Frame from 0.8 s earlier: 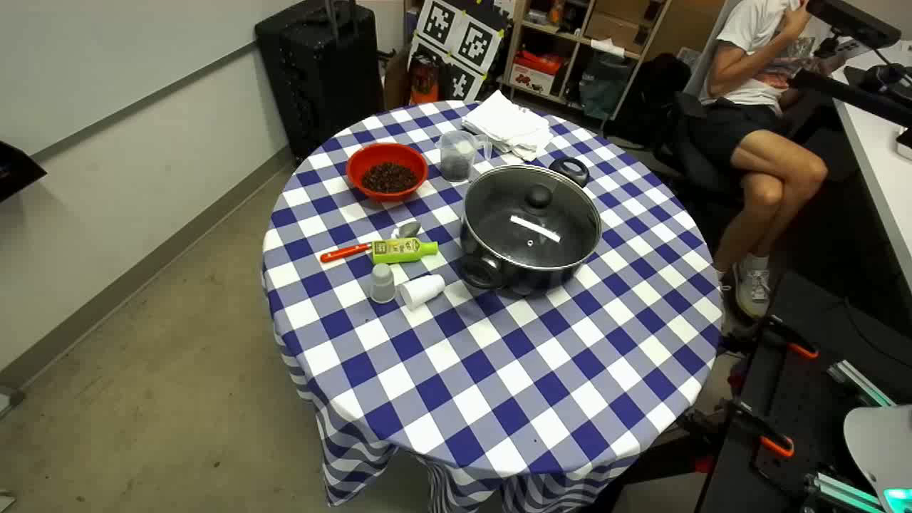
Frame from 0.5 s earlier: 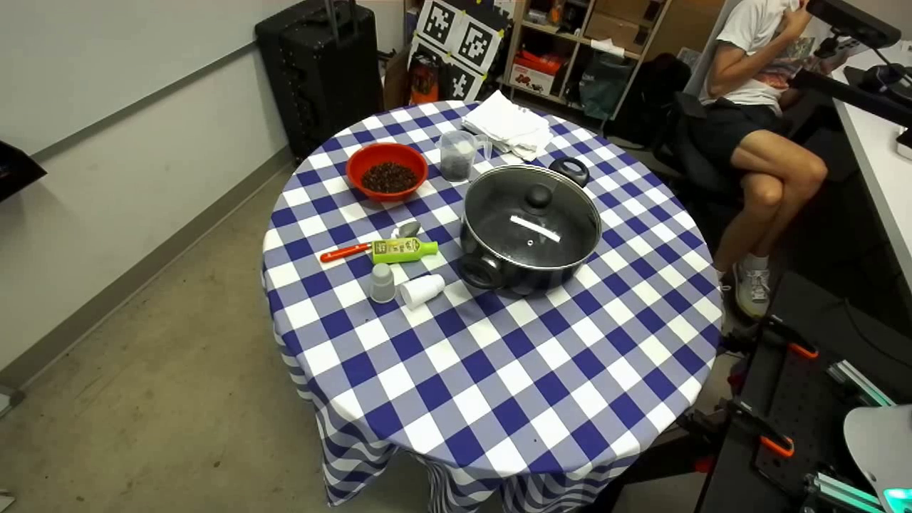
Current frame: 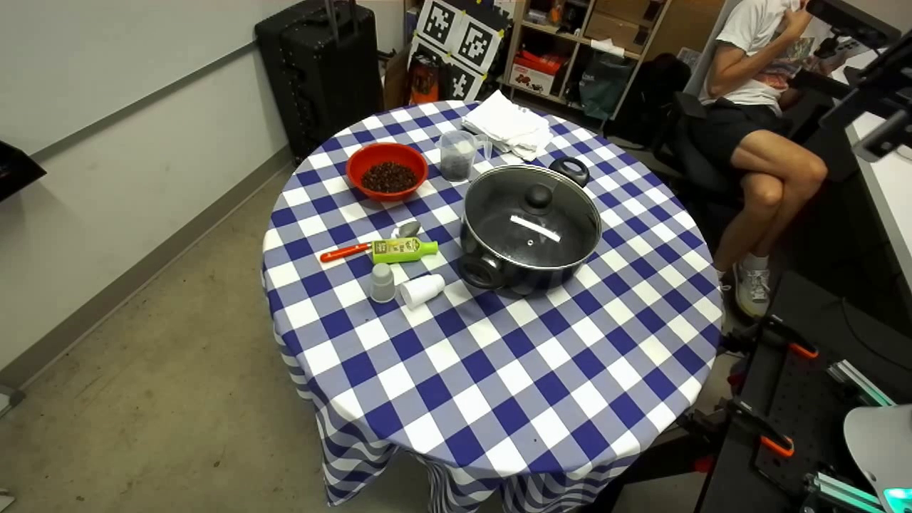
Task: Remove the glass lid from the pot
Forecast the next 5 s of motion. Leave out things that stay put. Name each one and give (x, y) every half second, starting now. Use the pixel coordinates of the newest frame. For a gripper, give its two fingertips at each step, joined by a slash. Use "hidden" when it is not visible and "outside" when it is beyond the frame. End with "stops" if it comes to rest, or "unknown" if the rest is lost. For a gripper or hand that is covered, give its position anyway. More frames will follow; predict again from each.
gripper: (826, 126)/(856, 153) (706, 96)/(709, 118) (612, 103)/(597, 130) (571, 101)/(551, 132) (553, 121)/(534, 151) (551, 145)/(532, 174) (550, 165)/(527, 191) (551, 171)/(527, 193) (553, 178)/(525, 199) (553, 182)/(522, 201) (552, 193)/(524, 209)

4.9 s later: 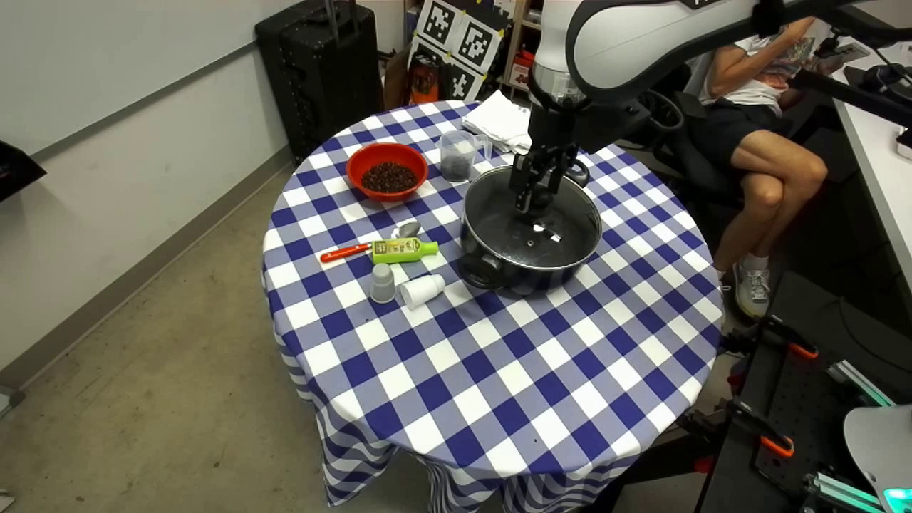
glass lid with black knob: (532, 217) (533, 216) (538, 177) (594, 105) (656, 111) (684, 183) (673, 227) (654, 232) (651, 240) stops
gripper: (552, 191)/(523, 209) (549, 195)/(532, 205) (551, 169)/(534, 178) (614, 67)/(595, 71) (702, 73)/(684, 73) (710, 169)/(691, 170) (689, 215)/(668, 213) (674, 218)/(654, 211) (670, 233)/(649, 226) (668, 232)/(644, 223) (664, 218)/(626, 203)

